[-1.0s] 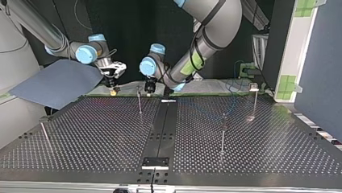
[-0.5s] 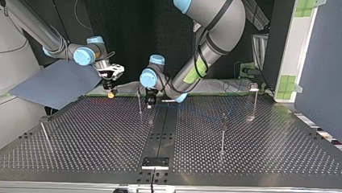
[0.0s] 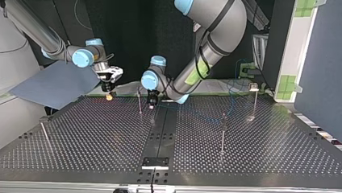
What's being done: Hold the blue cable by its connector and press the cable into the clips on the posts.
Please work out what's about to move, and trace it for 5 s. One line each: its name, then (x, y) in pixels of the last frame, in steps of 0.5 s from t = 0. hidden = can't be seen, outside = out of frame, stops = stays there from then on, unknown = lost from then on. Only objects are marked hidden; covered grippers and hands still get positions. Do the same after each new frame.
blue cable: (191, 113) (191, 110) (191, 107) (191, 104) stops
robot's left gripper: (151, 108) (154, 107) (155, 102) (152, 95) (146, 89) (141, 84) (139, 83) (139, 84) (139, 84) (138, 83) (143, 88)

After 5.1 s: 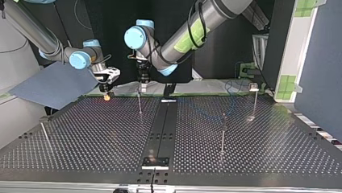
blue cable: (190, 103) (190, 103) (190, 103) (189, 104) (187, 106) (184, 108) stops
robot's left gripper: (144, 89) (148, 87) (150, 84) (159, 82) (167, 76) (174, 66) (181, 51) (183, 48) stops
robot's right gripper: (110, 95) (109, 95) (109, 94) (109, 94) (101, 97) (90, 104) (85, 106) stops

